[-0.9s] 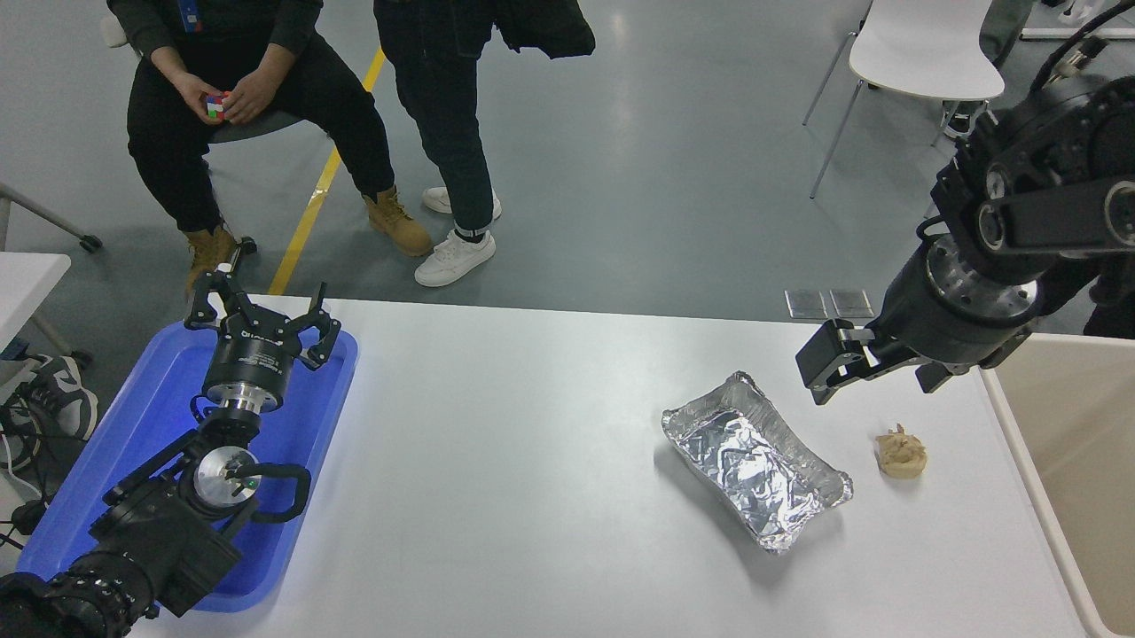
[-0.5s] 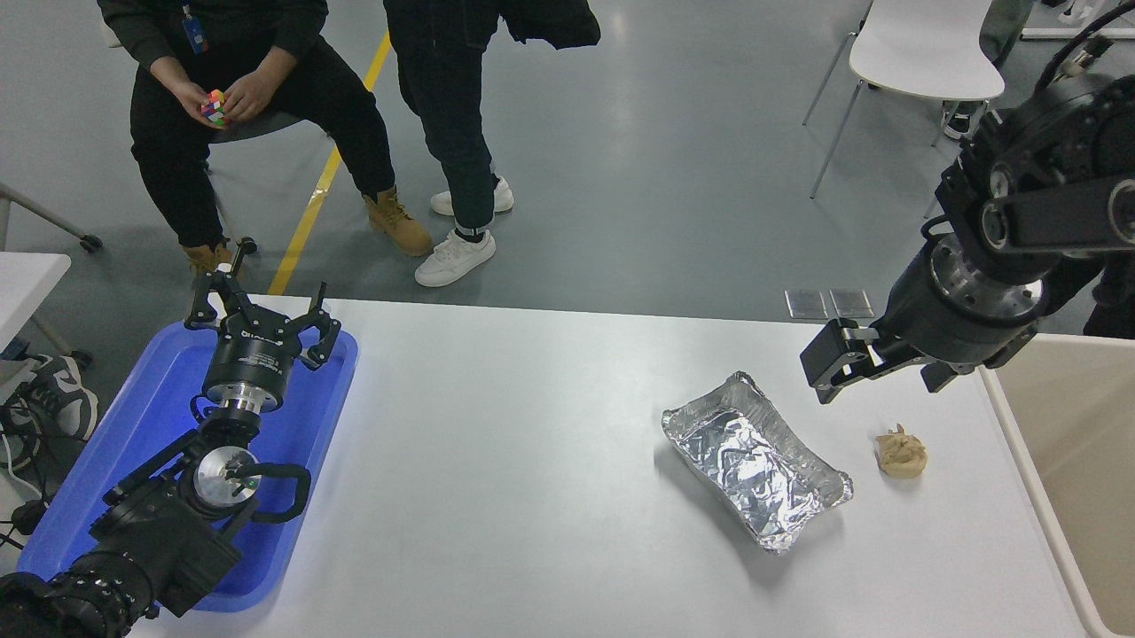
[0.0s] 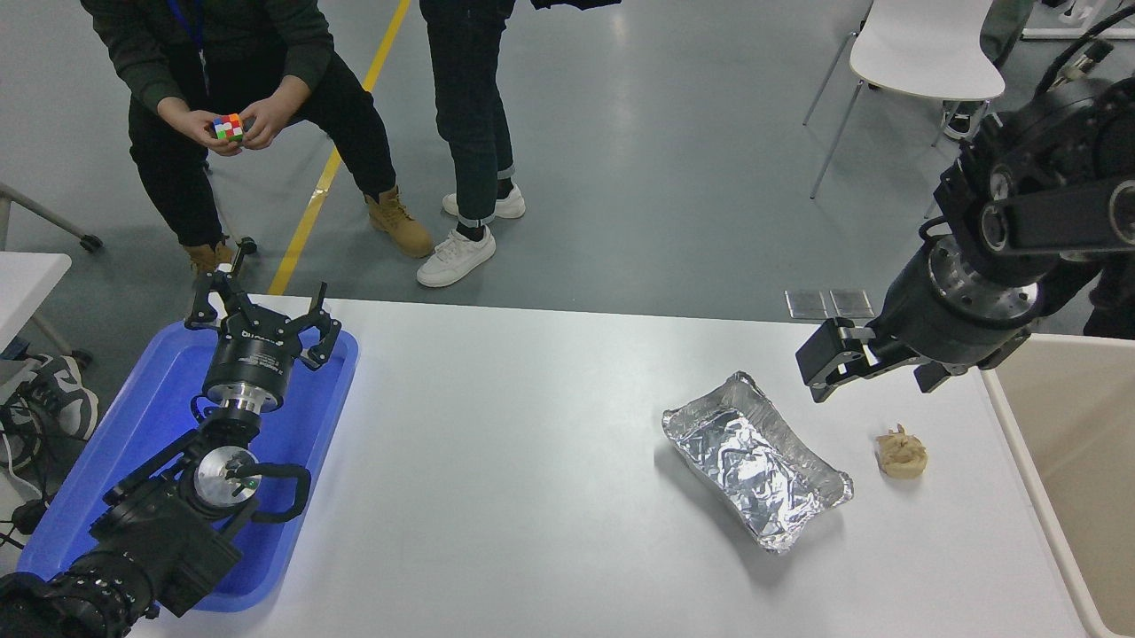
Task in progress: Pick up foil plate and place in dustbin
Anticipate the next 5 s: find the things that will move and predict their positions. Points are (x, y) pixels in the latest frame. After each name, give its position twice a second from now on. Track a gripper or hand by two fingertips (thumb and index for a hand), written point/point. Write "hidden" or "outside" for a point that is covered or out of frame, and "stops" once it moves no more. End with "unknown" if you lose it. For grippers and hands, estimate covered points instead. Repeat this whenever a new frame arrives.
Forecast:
aluminium foil tray: (754, 461) (754, 461) (754, 461) (754, 461) (754, 461) (754, 461) (747, 451) (769, 424) (807, 358) (832, 318) (908, 283)
Rubik's cube: (227, 129) (250, 149) (255, 168) (255, 173) (252, 172) (253, 163) (255, 161) (260, 163) (251, 172) (257, 165) (261, 162)
left hand: (220, 119)/(231, 145) (241, 136)/(246, 165) (245, 150)/(247, 183) (248, 156)/(246, 186) (245, 158)/(241, 184) (243, 149)/(246, 178) (246, 141)/(247, 180) (247, 146)/(249, 177) (243, 158)/(242, 184) (244, 151)/(247, 181) (245, 147)/(250, 179)
right hand: (241, 119)/(243, 142) (262, 134)/(266, 161) (265, 148)/(272, 180) (263, 153)/(270, 182) (268, 156)/(270, 181) (266, 146)/(268, 176) stops
robot's right gripper: (826, 388)/(925, 380) (848, 378)/(944, 379) (846, 384)/(929, 384) (802, 381)/(871, 371) (761, 407)/(822, 393) (761, 436)/(790, 428) (779, 433)/(779, 433) (809, 410)/(809, 410) (846, 330)/(846, 330) (866, 273)/(866, 273) (942, 273)/(942, 273)

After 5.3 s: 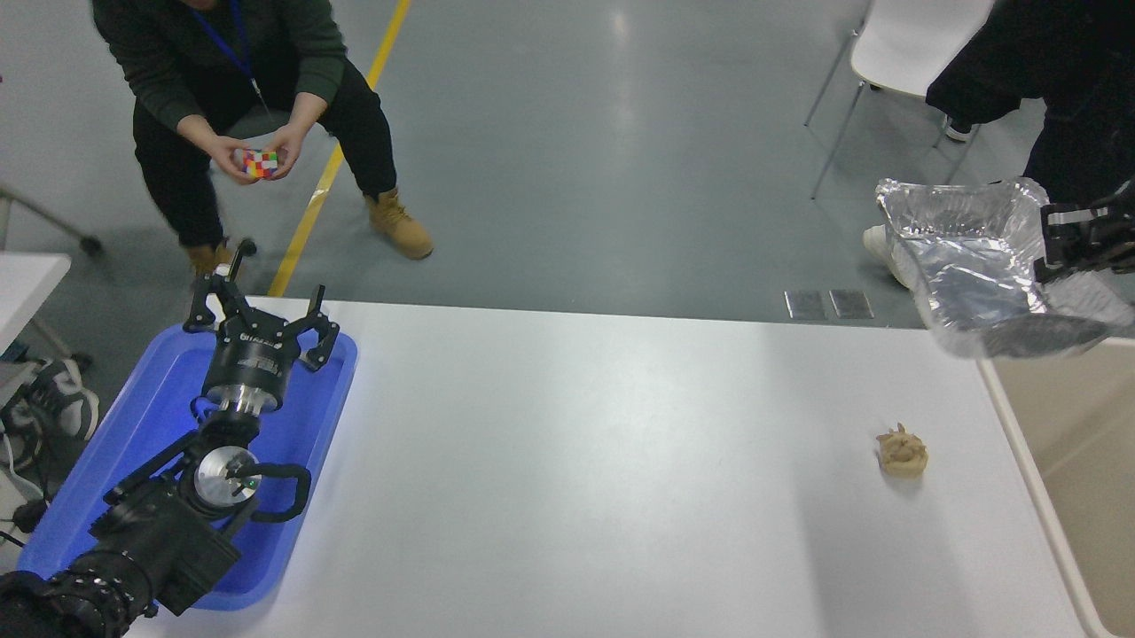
aluminium foil tray: (997, 268) (1128, 278) hidden (1121, 435) (1098, 505) hidden hidden hidden hidden hidden hidden
robot's right gripper: (1079, 269)/(1079, 269) outside outside outside outside outside outside (1025, 240)/(1099, 275) (877, 258)/(950, 273) (756, 330)/(830, 328) (727, 371)/(807, 355)

